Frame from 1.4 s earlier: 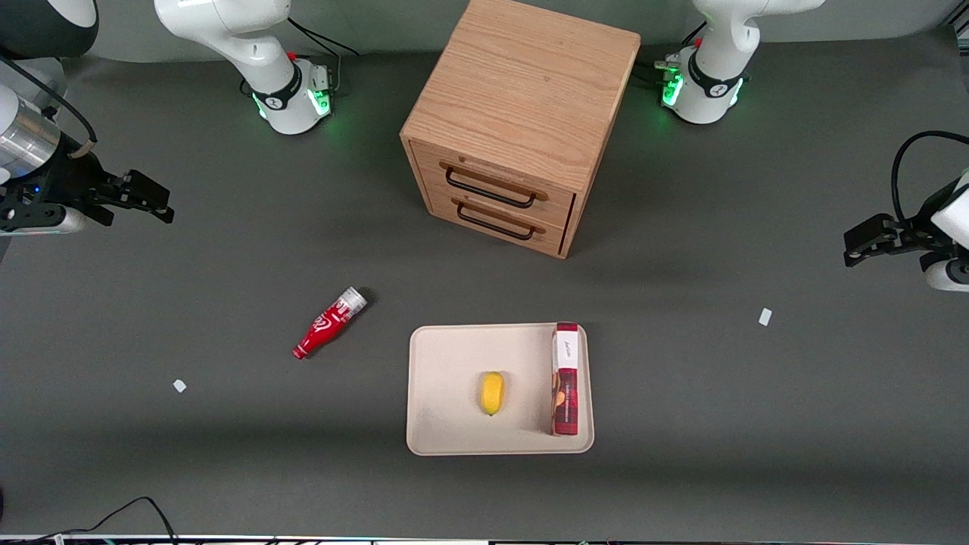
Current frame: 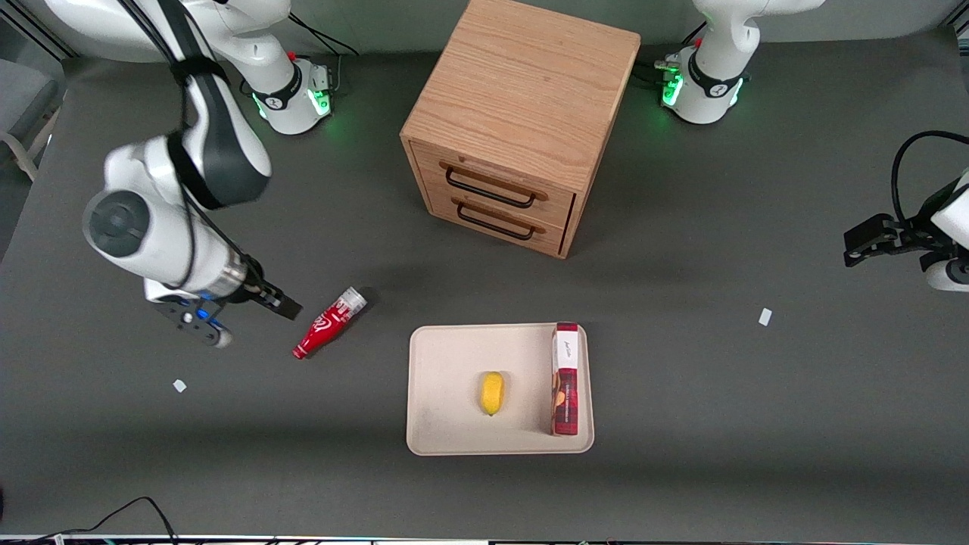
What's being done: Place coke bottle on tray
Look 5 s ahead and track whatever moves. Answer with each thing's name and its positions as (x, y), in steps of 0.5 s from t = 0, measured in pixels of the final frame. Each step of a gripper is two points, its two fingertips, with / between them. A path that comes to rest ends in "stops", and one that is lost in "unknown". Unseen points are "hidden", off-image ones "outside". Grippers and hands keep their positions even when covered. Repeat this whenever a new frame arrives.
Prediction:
red coke bottle: (330, 322) (330, 322) (332, 323) (334, 325) (343, 339) (352, 353) (364, 367) (425, 386) stops
gripper: (259, 285)/(296, 310) (304, 297)/(333, 323) (323, 310)/(348, 334) (331, 318)/(345, 332) (328, 325)/(343, 338) (320, 337)/(341, 349) (359, 362)/(386, 366) (422, 386)/(446, 385) (425, 384)/(448, 382) (417, 385)/(449, 383) (406, 393)/(447, 390)

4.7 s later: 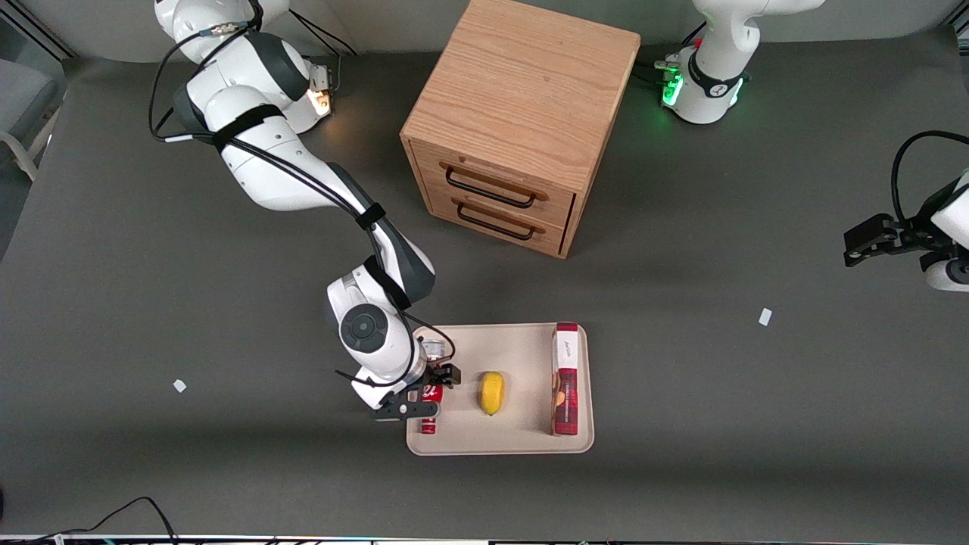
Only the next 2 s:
gripper: (410, 387)/(451, 385) (381, 395)/(424, 395) (287, 357)/(336, 356) (193, 282)/(244, 287) (134, 227)/(187, 227)

